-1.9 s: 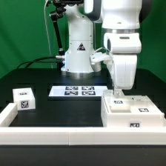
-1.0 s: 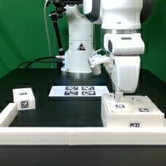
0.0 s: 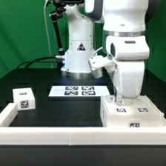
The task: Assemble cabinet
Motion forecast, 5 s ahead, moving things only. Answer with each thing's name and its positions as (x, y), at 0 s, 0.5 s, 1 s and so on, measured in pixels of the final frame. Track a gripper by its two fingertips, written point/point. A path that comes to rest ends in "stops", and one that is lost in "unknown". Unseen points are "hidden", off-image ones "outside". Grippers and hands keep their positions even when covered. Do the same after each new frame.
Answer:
gripper: (119, 102)/(118, 101) (119, 101)/(115, 96) (107, 86)/(110, 81) (116, 85)/(123, 81) (110, 85)/(127, 81) (106, 86)/(131, 82) (105, 89)/(134, 85) (104, 95)/(133, 93) (103, 100)/(132, 97) (105, 109)/(134, 107) (107, 112)/(136, 109)

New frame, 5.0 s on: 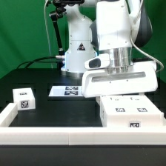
white cabinet body: (130, 112) (131, 112) (131, 112) (130, 107) (128, 98) (129, 98) (132, 102) stops
white cabinet door with handle: (119, 105) (119, 105) (119, 105) (118, 101) (117, 96) (119, 99) (121, 106) stops
white cabinet door with handle: (140, 105) (140, 105) (140, 105) (139, 100) (139, 95) (142, 99) (147, 106) stops
gripper: (107, 112)/(136, 109) (116, 111)/(129, 110) (119, 111)/(126, 110) (117, 97)/(125, 96) (119, 74)/(126, 73) (120, 69)/(127, 68) (120, 66)/(128, 65) (103, 70)/(131, 67) (56, 75)/(85, 72) (54, 76)/(83, 73) (23, 81)/(51, 78)

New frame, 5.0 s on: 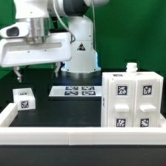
white cabinet top block: (24, 99) (24, 99) (24, 99) (24, 99) (25, 99) (41, 88) (67, 70) (93, 53) (98, 53) (109, 49) (119, 47)
gripper: (23, 81)/(51, 78) (17, 85)/(44, 81) (10, 93)/(37, 88) (9, 101)/(35, 96) (13, 100)/(34, 97) (18, 96)/(36, 93) (46, 74)/(66, 71) (79, 54)/(100, 52) (81, 58)/(103, 55) (98, 50)/(121, 47) (101, 49)/(125, 46)

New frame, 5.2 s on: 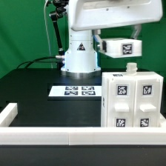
white cabinet top block: (121, 48) (131, 54) (135, 59) (136, 64) (136, 64) (136, 64) (134, 64) (133, 65) (134, 65) stops
gripper: (108, 49)/(132, 46) (116, 56)/(140, 52) (120, 61)/(143, 57) (120, 65)/(144, 61) (120, 65)/(144, 61) (120, 65)/(145, 62) (121, 65)/(147, 62) (124, 64)/(148, 63) (127, 64)/(147, 64) (132, 63)/(142, 65) (136, 63)/(137, 66)

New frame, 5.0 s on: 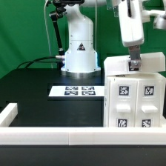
gripper: (136, 63)/(137, 66) (140, 59)/(140, 63) (142, 51)/(146, 52) (136, 51)/(161, 49) (132, 51)/outside (130, 52)/outside (131, 54)/(160, 48) (132, 59)/(150, 53) (130, 65)/(144, 60) (128, 64)/(143, 60) (123, 65)/(147, 61)

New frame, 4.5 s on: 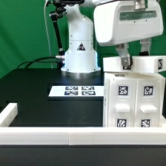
gripper: (128, 64)/(143, 60) (123, 65)/(147, 61) (122, 65)/(149, 61) (122, 64)/(148, 61) (123, 65)/(143, 62) (128, 64)/(139, 63) (133, 63)/(133, 65) (135, 62)/(132, 64) (138, 53)/(139, 51) (132, 52)/(151, 48) (127, 54)/(162, 46)

